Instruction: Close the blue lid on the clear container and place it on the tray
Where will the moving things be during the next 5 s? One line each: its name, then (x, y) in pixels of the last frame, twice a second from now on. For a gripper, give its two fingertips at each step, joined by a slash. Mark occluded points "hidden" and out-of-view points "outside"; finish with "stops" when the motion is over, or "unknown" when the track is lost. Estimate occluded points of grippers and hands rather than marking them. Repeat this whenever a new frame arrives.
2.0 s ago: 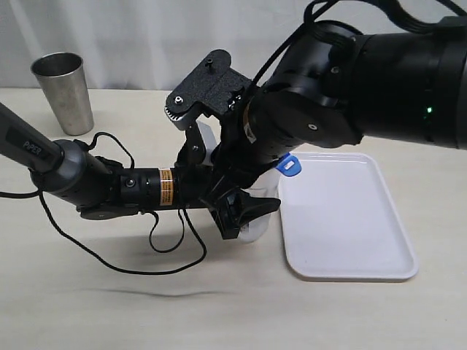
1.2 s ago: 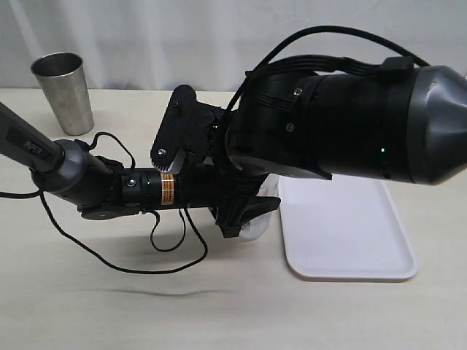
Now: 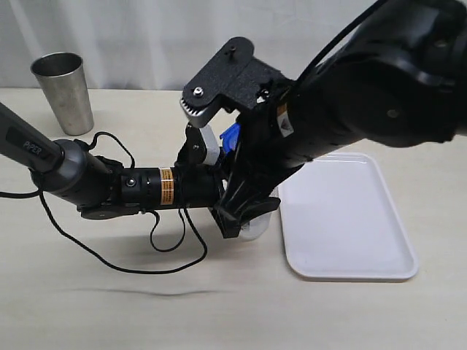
robot's right gripper: (228, 177)/(255, 140) (281, 120)/(311, 106) (262, 111)/(285, 103) (254, 141)/(275, 133) (249, 154)/(269, 150) (240, 157)/(259, 156) (255, 145)/(276, 141) (247, 86)/(261, 67) (254, 125)/(286, 132) (292, 158)/(297, 132) (300, 146)/(290, 115)

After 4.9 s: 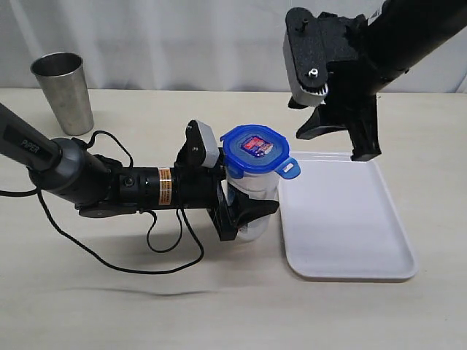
clear plastic container: (253, 187) (253, 187) (253, 187) (253, 187) (252, 187) (248, 183) (246, 182) (241, 184) (231, 200) (231, 203) (233, 205)
blue lid: (257, 150) (257, 150) (257, 150) (257, 150) (254, 150) (250, 145) (250, 144) (255, 170) (264, 207) (266, 213) (268, 214)
robot's left gripper: (261, 172)/(277, 208) (261, 172)/(277, 208) (261, 172)/(277, 208) (261, 172)/(277, 208) (261, 172)/(277, 208) (258, 169)/(275, 204) (255, 166)/(271, 202) (253, 169)/(257, 215) (247, 175)/(239, 220) (244, 180)/(235, 224) (251, 180)/(243, 226)
robot's right gripper: (299, 138)/(292, 107) (290, 157)/(277, 127) (295, 166)/(283, 140) (294, 151)/(283, 116) (292, 165)/(281, 132) (278, 176)/(268, 152) (271, 172)/(266, 148) (242, 125)/(251, 92) (249, 163)/(249, 135) (257, 191)/(250, 163) (258, 196)/(254, 169)

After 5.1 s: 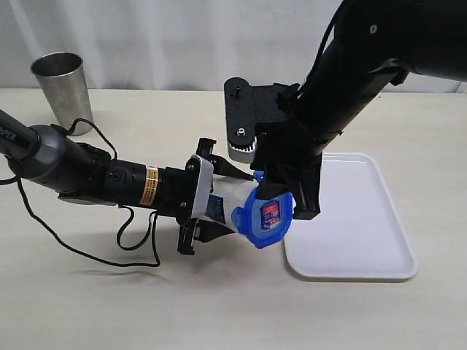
clear plastic container: (233, 205) (232, 206) (231, 207) (230, 208) (233, 206) (238, 182) (242, 174) stops
blue lid: (268, 214) (264, 216) (259, 219) (254, 221) (248, 219) (250, 178) (242, 132) stops
robot's left gripper: (253, 179)/(245, 226) (258, 181)/(249, 228) (256, 184)/(248, 232) (256, 187)/(246, 237) (256, 182)/(248, 233) (264, 167)/(266, 217) (255, 152)/(271, 185) (255, 152)/(271, 184) (254, 152)/(271, 184) (254, 153)/(270, 185) (255, 156)/(270, 189)
robot's right gripper: (257, 200)/(253, 170) (256, 203)/(252, 172) (253, 212)/(250, 184) (249, 222)/(245, 199) (242, 206)/(240, 183) (240, 116)/(247, 93) (319, 20)/(323, 17) (414, 73)/(418, 71) outside outside outside

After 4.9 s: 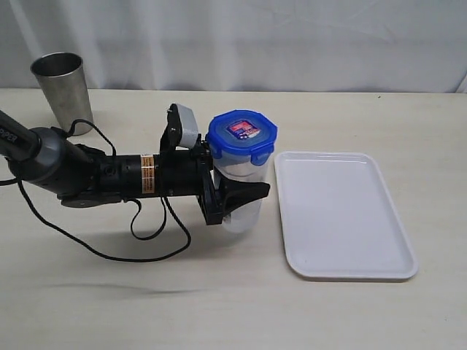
clear plastic container: (242, 176) (242, 176) (242, 176) (242, 176) (242, 176) (242, 176) (242, 176) (263, 171) (297, 163) (309, 149) (299, 134)
blue lid: (242, 135) (243, 135) (243, 136) (243, 136) (243, 136) (243, 136) (243, 136) (273, 142) (324, 152) (345, 166) (334, 178)
robot's left gripper: (255, 155)/(270, 188) (255, 156)/(270, 189) (255, 156)/(270, 189) (255, 156)/(270, 189) (255, 156)/(270, 189) (255, 156)/(270, 189) (255, 156)/(270, 189) (259, 149)/(274, 184) (294, 136)/(309, 176) (328, 137)/(311, 181) (315, 112)/(277, 143)

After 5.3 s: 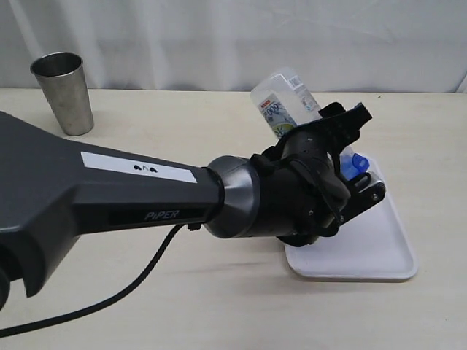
clear plastic container: (305, 131) (325, 145) (391, 160) (389, 137) (372, 165) (368, 167) (365, 169) (363, 170) (361, 170) (360, 166) (359, 166)
blue lid: (340, 180) (371, 187) (444, 157) (411, 94) (385, 130) (380, 130) (376, 132) (374, 135) (372, 135) (371, 131) (371, 131)
robot's left gripper: (332, 119)/(291, 149) (350, 129)/(317, 167) (415, 129)/(420, 185) (396, 109)/(432, 139) (377, 143)/(407, 175) (374, 153)/(401, 187) (369, 150)/(400, 178) (358, 150)/(397, 184) (350, 156)/(388, 191) (341, 163)/(378, 198) (337, 165)/(374, 201)

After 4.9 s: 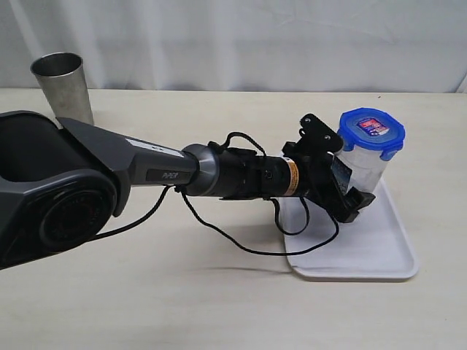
robot's left gripper: (338, 165)/(375, 200) (329, 158)/(364, 197) (303, 162)/(337, 201) (272, 153)/(303, 187) (244, 141)/(244, 141) (167, 79)/(167, 79) outside outside outside outside outside

